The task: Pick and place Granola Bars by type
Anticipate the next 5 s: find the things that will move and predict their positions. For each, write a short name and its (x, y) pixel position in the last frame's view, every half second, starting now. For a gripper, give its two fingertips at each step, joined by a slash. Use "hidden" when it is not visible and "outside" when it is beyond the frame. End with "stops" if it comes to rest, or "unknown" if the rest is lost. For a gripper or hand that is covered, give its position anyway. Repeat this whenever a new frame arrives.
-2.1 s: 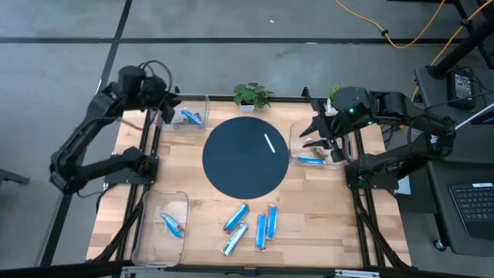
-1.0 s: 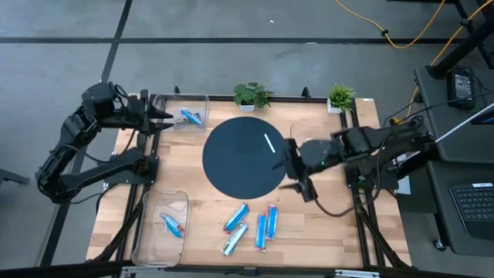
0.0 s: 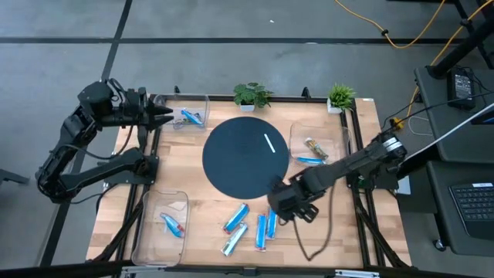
blue granola bar: (272, 222) (272, 222) (272, 222) (272, 221) (274, 220) (270, 213) (264, 195) (260, 171) (260, 157) (264, 152) (261, 142)
robot's left gripper: (173, 111)/(174, 117) (173, 112)/(174, 118) (167, 114)/(167, 120) (161, 116)/(161, 123) (161, 117)/(161, 123) (161, 117)/(161, 123) (161, 121)/(161, 127) (160, 117)/(158, 124) (196, 117)/(193, 124) (234, 136)/(232, 143) (240, 129)/(240, 144)
robot's right gripper: (292, 211)/(278, 199) (275, 215)/(264, 203) (277, 218)/(268, 206) (275, 216)/(269, 208) (274, 212)/(274, 211) (275, 204)/(274, 203) (256, 192)/(256, 191) (255, 161)/(255, 159) (265, 144)/(265, 142) (267, 145)/(267, 143) (260, 135)/(261, 134)

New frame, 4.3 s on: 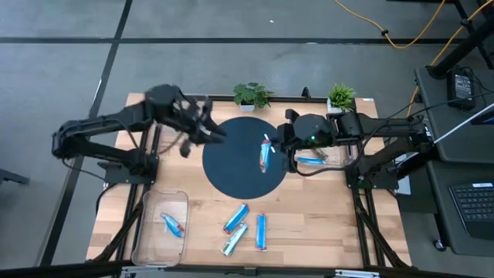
blue granola bar: (265, 155) (262, 146) (259, 137) (257, 129) (256, 128) (255, 129) (244, 123) (224, 115) (195, 124) (183, 147) (171, 171)
robot's left gripper: (225, 135)/(222, 141) (236, 129)/(236, 140) (248, 134)/(247, 151) (254, 128)/(255, 145) (253, 123)/(256, 137) (254, 129)/(255, 131) (253, 127)/(253, 128) (221, 119)/(221, 119) (189, 121)/(189, 122) (184, 180)/(184, 181) (183, 183)/(183, 184)
robot's right gripper: (267, 144)/(267, 143) (263, 142)/(263, 141) (257, 122)/(257, 121) (257, 120)/(257, 118) (256, 121)/(256, 120) (255, 124)/(256, 122) (263, 122)/(264, 116) (294, 125)/(297, 115) stops

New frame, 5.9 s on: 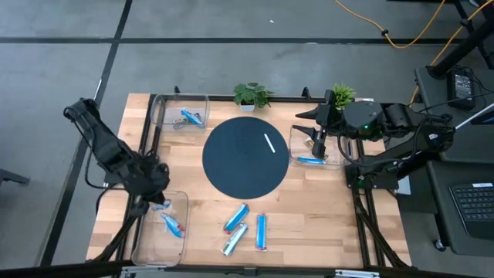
blue granola bar: (160, 205) (166, 208) (172, 209) stops
robot's left gripper: (165, 203)/(165, 204) (169, 206)/(168, 207) (172, 208)/(172, 209) (170, 208)/(167, 215) (188, 199)/(185, 207) (216, 172)/(214, 178) (223, 163)/(221, 168) (225, 159)/(223, 164) (224, 161)/(221, 166) (222, 159)/(219, 164) (220, 163)/(217, 167)
robot's right gripper: (293, 127)/(296, 117) (293, 127)/(296, 117) (291, 128)/(293, 119) (288, 131)/(290, 121) (288, 135)/(290, 125) (299, 154)/(299, 144) (296, 183)/(294, 174) (284, 206)/(280, 197) (281, 222)/(270, 208) (272, 226)/(259, 217) (267, 222)/(257, 215)

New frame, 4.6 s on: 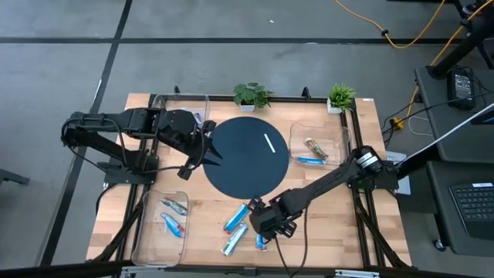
blue granola bar: (261, 232) (260, 232) (259, 224) (259, 216) (262, 180) (267, 141) (265, 130) (255, 130) (251, 129) stops
robot's left gripper: (222, 160)/(219, 165) (220, 162)/(217, 167) (220, 162)/(217, 167) (218, 164)/(215, 169) (217, 168)/(215, 173) (236, 160)/(235, 166) (248, 139)/(248, 152) (246, 129)/(246, 145) (246, 125)/(247, 139) (246, 129)/(246, 132) (246, 129)/(246, 130)
robot's right gripper: (271, 226)/(258, 216) (267, 222)/(258, 215) (264, 222)/(263, 221) (267, 205)/(267, 204) (269, 178)/(269, 177) (283, 133)/(283, 133) (280, 124)/(281, 124) (268, 123)/(268, 122) (264, 123)/(265, 123) (264, 125)/(264, 125) (266, 127)/(267, 122)

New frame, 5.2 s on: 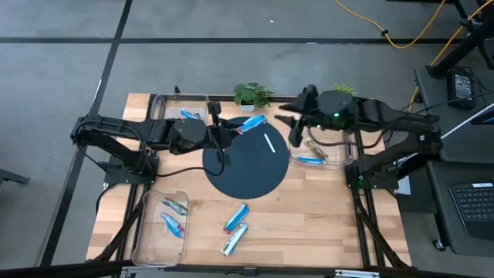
blue granola bar: (251, 124) (243, 120) (217, 130) (192, 140) (184, 170) (175, 196) (169, 210) (162, 223) (160, 228) stops
robot's left gripper: (244, 125)/(245, 127) (239, 119)/(239, 121) (209, 131)/(209, 132) (185, 136)/(184, 138) (181, 171)/(181, 172) (175, 197)/(174, 199) (159, 217)/(159, 219) (155, 232)/(154, 234) (156, 235)/(155, 237) (155, 238)/(154, 240) (155, 237)/(154, 241)
robot's right gripper: (274, 118)/(278, 109) (288, 113)/(292, 104) (289, 114)/(293, 106) (288, 114)/(292, 106) (284, 116)/(288, 108) (280, 119)/(284, 111) stops

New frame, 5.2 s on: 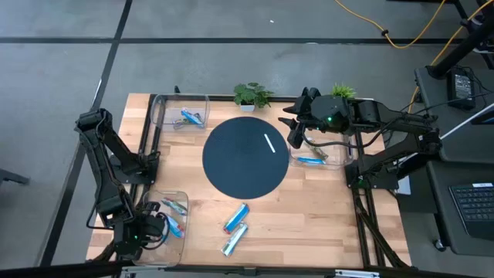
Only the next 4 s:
robot's left gripper: (156, 236)/(153, 242) (155, 230)/(153, 237) (156, 220)/(153, 228) (160, 211)/(157, 220) (177, 202)/(174, 210) (209, 174)/(208, 183) (216, 156)/(216, 165) stops
robot's right gripper: (279, 119)/(283, 111) (279, 119)/(283, 111) (276, 123)/(279, 115) (274, 125)/(278, 117) (274, 126)/(277, 118) (274, 144)/(275, 135) (277, 176)/(273, 167) (274, 199)/(267, 188) (265, 205)/(255, 190)

